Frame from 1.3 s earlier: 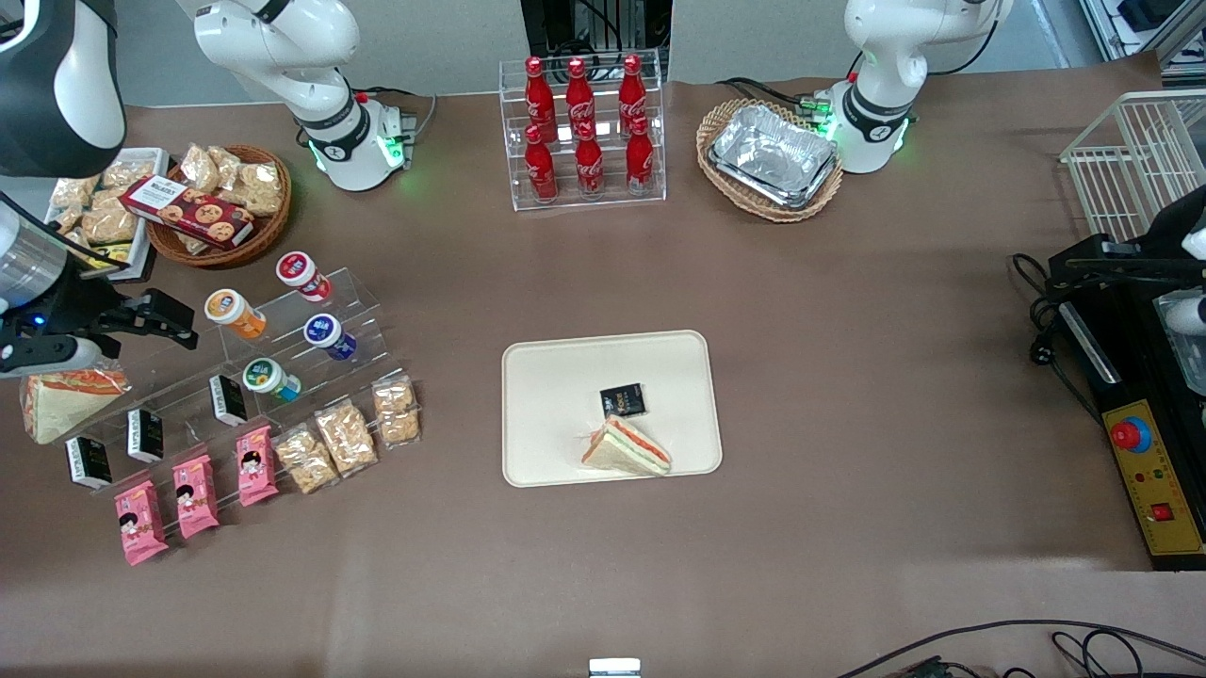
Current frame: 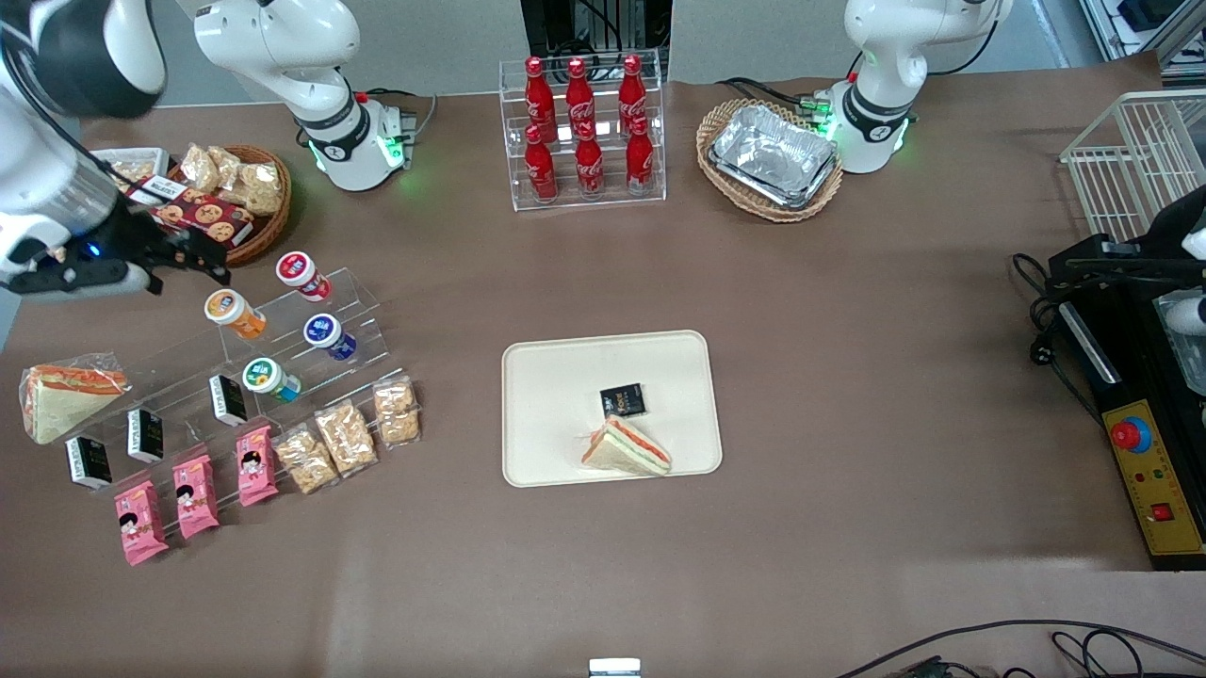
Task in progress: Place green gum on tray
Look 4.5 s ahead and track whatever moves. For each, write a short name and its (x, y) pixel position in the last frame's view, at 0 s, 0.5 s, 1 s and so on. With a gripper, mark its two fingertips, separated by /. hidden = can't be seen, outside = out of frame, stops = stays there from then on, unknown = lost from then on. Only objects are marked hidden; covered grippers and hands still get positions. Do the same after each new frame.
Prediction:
green gum bottle: (271, 380) (271, 380) (271, 380) (271, 380) (249, 365) (237, 313) (375, 290) hidden (554, 373) (554, 373)
gripper: (164, 288)/(226, 280) (231, 367)/(285, 357) (245, 382)/(297, 372) (256, 382)/(288, 377) (241, 380)/(274, 374) (174, 302)/(216, 295) (414, 294)/(452, 293) (532, 367)/(562, 369) (530, 373)/(578, 378) (404, 307)/(467, 311)

